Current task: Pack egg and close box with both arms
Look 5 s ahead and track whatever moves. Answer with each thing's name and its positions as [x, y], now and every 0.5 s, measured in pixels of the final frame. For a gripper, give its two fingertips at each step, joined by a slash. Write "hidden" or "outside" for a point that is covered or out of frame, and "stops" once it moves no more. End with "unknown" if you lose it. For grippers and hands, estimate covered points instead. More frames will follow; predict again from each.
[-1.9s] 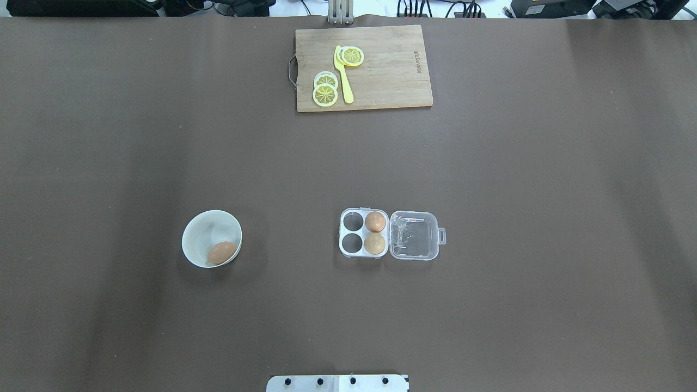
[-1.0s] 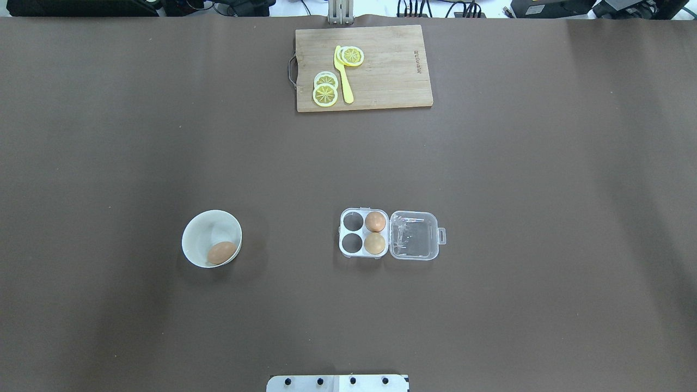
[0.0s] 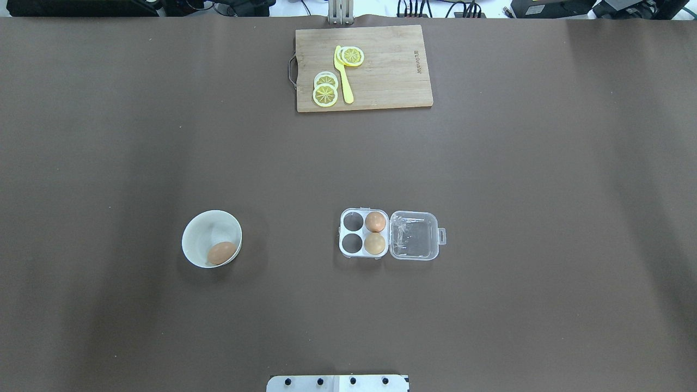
robot's left gripper: outside outside outside outside [47, 159]/[80, 163] [115, 176]/[148, 184] [171, 198]/[203, 208] [195, 216]/[224, 226] [201, 224]/[227, 234] [210, 238]/[235, 248] [211, 241]/[234, 252]
robot's right gripper: outside outside [654, 145]/[693, 138] [579, 161]/[621, 160] [528, 181]/[571, 183] [473, 205]/[514, 209] [448, 219]/[486, 224] [446, 223]/[474, 227] [451, 225]/[479, 229] stops

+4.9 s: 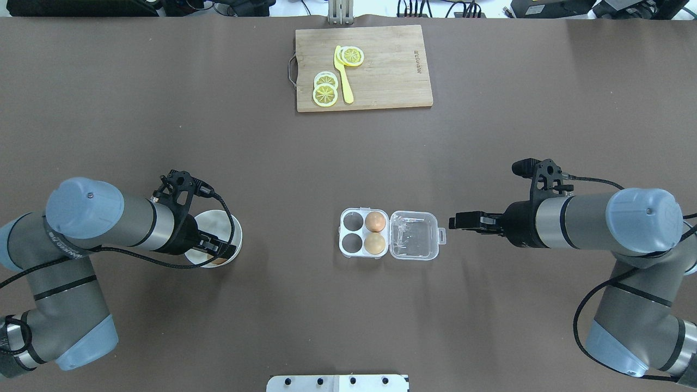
brown egg: [221, 255] [217, 254] [213, 254] [209, 254] [212, 252] [215, 250] [237, 233] [276, 209] [307, 211] [334, 237] [351, 234]
robot's left gripper: [211, 241]/[234, 251] [209, 242]/[232, 253] [208, 243]/[230, 253] [210, 243]/[229, 252] [213, 242]/[229, 249] [217, 238]/[233, 245] [237, 222]/[253, 228] [276, 198]/[292, 201] [306, 203]/[322, 208] [333, 229]/[348, 239] [352, 224]/[368, 234]

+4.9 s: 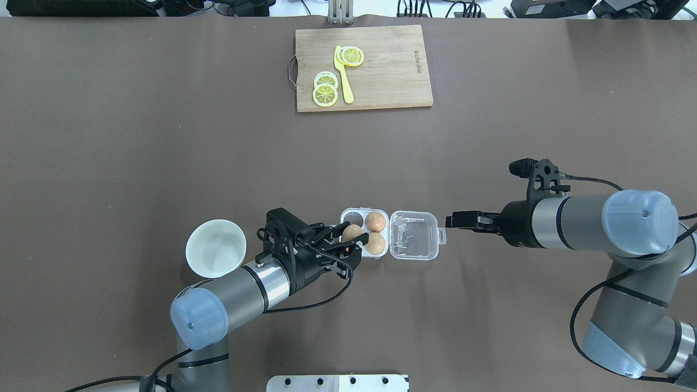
robot's left gripper: [351, 225]/[368, 235] [347, 219]/[363, 230] [345, 218]/[362, 228] [348, 219]/[364, 229] [350, 225]/[367, 235] [352, 227]/[368, 237] [353, 226]/[372, 238] [346, 223]/[378, 242] [345, 210]/[372, 227] [342, 199]/[342, 199] [312, 215]/[312, 215]

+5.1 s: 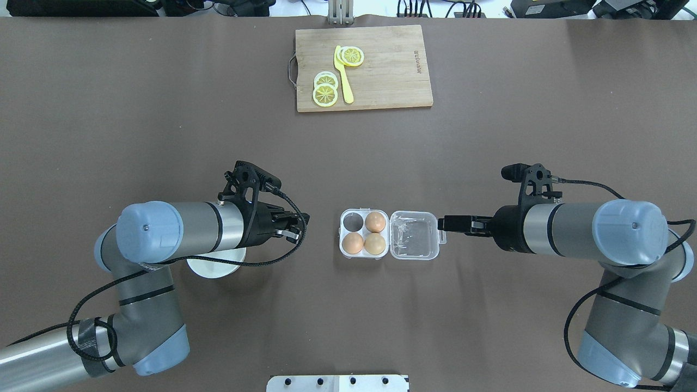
robot's left gripper: [309, 218]/[309, 218] [314, 223]/[314, 223] [333, 231]/[333, 231] stops
robot's right gripper: [440, 224]/[474, 228] [435, 228]/[468, 233] [431, 230]/[463, 237] [429, 234]/[456, 242] [433, 234]/[454, 243] [439, 234]/[457, 241] [439, 234]/[453, 239] [442, 238]/[449, 240] [441, 238]/[447, 239] stops

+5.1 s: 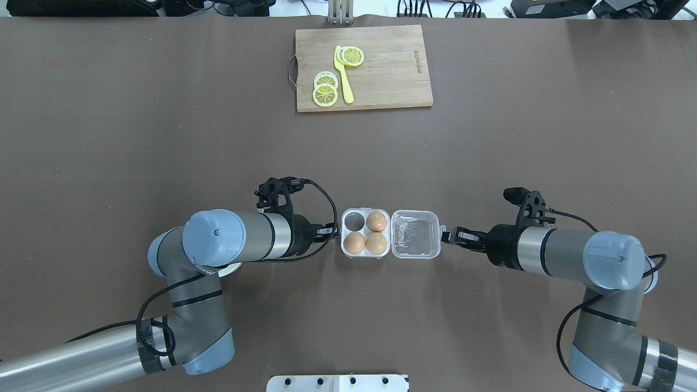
robot's right gripper: [443, 237]/[444, 237] [442, 233]/[442, 233] [439, 229]/[440, 229] [437, 226]/[437, 226] [433, 223]/[434, 224] [428, 222]/[428, 222] [425, 222]/[426, 222] [424, 223]/[424, 223] [415, 222]/[415, 222] [405, 221]/[408, 222] [388, 218]/[403, 224]

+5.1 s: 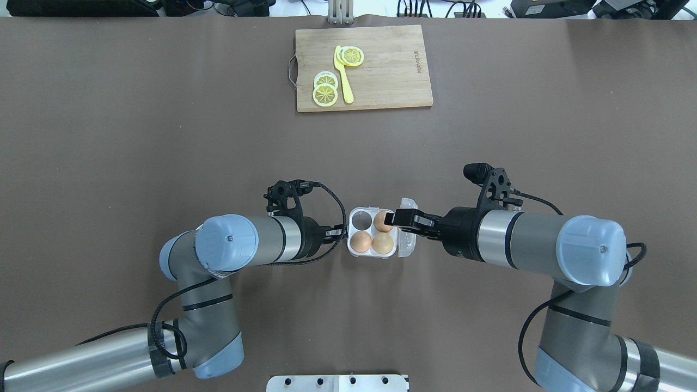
clear plastic egg box: [382, 230] [380, 230] [383, 229] [394, 232] [401, 234] stops
robot's left gripper: [345, 234]/[345, 234] [346, 234]/[346, 234] [349, 231]/[349, 231] [343, 224]/[343, 224] [321, 206]/[321, 206] [304, 197]/[304, 197] [311, 202]/[311, 202] [314, 204]/[315, 204] [289, 198]/[314, 191] [221, 170]/[264, 162] [106, 135]/[155, 140]
robot's right gripper: [387, 218]/[403, 225] [378, 217]/[395, 224] [373, 220]/[390, 226] [368, 226]/[385, 232] [356, 235]/[374, 241] [361, 229]/[379, 235] [397, 211]/[413, 216] [446, 206]/[459, 210] [503, 183]/[521, 189] [581, 160]/[611, 164] [673, 146]/outside

